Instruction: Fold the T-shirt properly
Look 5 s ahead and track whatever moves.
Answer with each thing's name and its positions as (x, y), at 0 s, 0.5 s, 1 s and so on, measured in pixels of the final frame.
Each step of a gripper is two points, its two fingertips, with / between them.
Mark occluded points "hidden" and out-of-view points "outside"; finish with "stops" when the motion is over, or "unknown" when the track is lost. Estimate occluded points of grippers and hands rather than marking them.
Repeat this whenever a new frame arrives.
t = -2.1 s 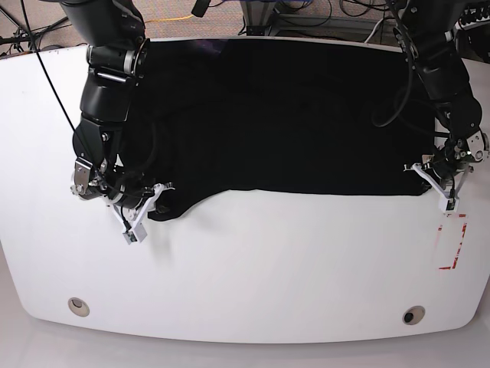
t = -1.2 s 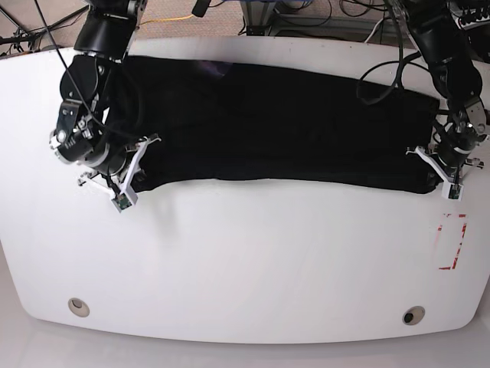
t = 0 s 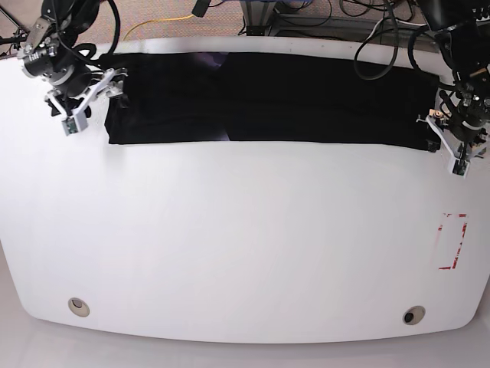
black T-shirt: (269, 99) (269, 99) (269, 100) (269, 100) (269, 99) (265, 98) (241, 99) (231, 100) (227, 100) stops
robot's left gripper: (457, 165)/(434, 158) (440, 169)/(417, 163) (453, 135)/(426, 133) (447, 123)/(422, 122) (438, 130)/(416, 131) (426, 128)/(423, 128) (331, 130)/(329, 128) (279, 139)/(276, 137) (259, 135)/(241, 111) (336, 138)/(315, 122) (334, 110)/(333, 109)
robot's right gripper: (130, 109)/(94, 118) (164, 121)/(145, 127) (170, 119)/(158, 122) (173, 117)/(160, 120) (173, 115)/(160, 118) (173, 115)/(161, 118) (173, 116)/(160, 119) (173, 116)/(160, 119) (173, 117)/(160, 119) (150, 130)/(129, 135) (120, 109)/(96, 104)

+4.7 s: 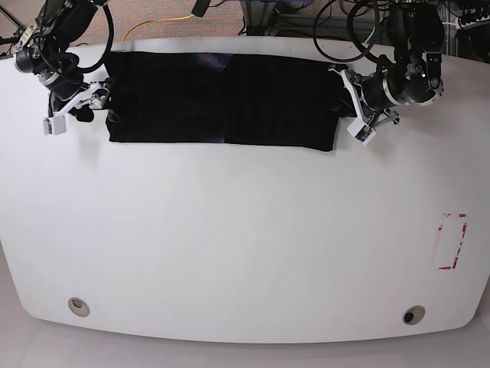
black T-shirt: (224, 100) (224, 98) (212, 105) (192, 119) (193, 127) (210, 129) (226, 131) (236, 132) stops
robot's left gripper: (337, 121)/(329, 116) (334, 109)/(332, 108) (330, 113)/(329, 112) (292, 133)/(291, 132) (264, 129)/(263, 128) (262, 128)/(261, 127) (269, 131)/(268, 130) (307, 159)/(305, 157) (342, 184)/(340, 183) (350, 170)/(349, 168) (274, 132)/(270, 124)
robot's right gripper: (122, 124)/(93, 123) (128, 112)/(106, 106) (147, 104)/(144, 104) (115, 129)/(112, 130) (162, 144)/(159, 145) (219, 148)/(195, 160) (239, 145)/(210, 162) (215, 132)/(186, 146) (219, 124)/(206, 131) (254, 121)/(242, 130) (203, 165)/(191, 171)

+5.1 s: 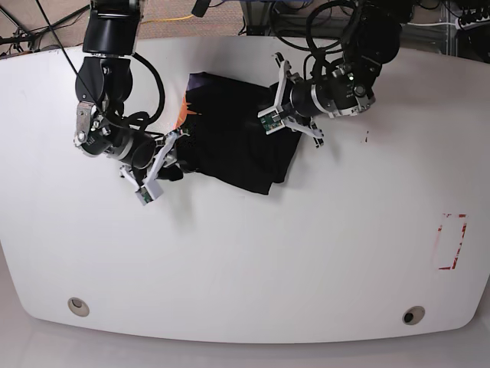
black T-shirt: (239, 132) (241, 137) (275, 155) (285, 162) (343, 154) (417, 143) (488, 133) stops
robot's left gripper: (266, 123)/(263, 116) (277, 145)/(273, 139) (311, 197)/(307, 191) (314, 188)/(298, 174) (308, 174)/(283, 164) (424, 165)/(400, 159) outside/(482, 135) (457, 174)/(438, 169) (407, 138)/(387, 134) (375, 35)/(355, 29) outside
robot's right gripper: (197, 171)/(185, 177) (186, 154)/(175, 159) (240, 128)/(229, 135) (241, 147)/(230, 155) (224, 142)/(212, 150) (208, 140)/(196, 148) (212, 130)/(200, 138) (185, 155)/(171, 164) (158, 120)/(144, 125) (152, 28)/(139, 31) outside

